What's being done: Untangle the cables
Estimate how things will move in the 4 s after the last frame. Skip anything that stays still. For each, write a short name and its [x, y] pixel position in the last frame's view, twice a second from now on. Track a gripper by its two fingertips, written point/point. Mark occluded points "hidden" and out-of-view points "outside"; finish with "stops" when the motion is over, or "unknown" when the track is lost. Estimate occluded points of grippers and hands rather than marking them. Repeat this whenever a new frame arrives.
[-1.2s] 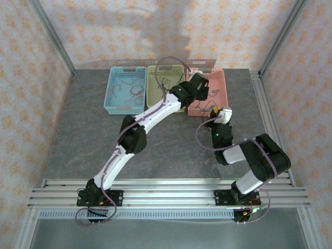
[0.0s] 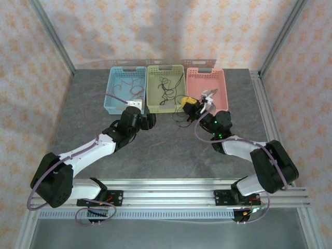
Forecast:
thin black cable: [181, 114] [174, 113] [171, 102] [168, 93] stops
robot's left gripper: [139, 114]/[153, 114] [137, 113]/[150, 113] [134, 113]/[148, 112] [132, 113]/[146, 112] [124, 114]/[142, 112] [100, 113]/[121, 107] [90, 124]/[108, 118] [96, 119]/[113, 116] [102, 116]/[118, 115]
robot's right gripper: [183, 99]/[183, 99] [177, 102]/[177, 102] [177, 87]/[177, 87] [165, 76]/[172, 76] [181, 89]/[193, 88] [226, 112]/[240, 115] [232, 122]/[244, 125] [229, 118]/[242, 122] [228, 115]/[242, 119]

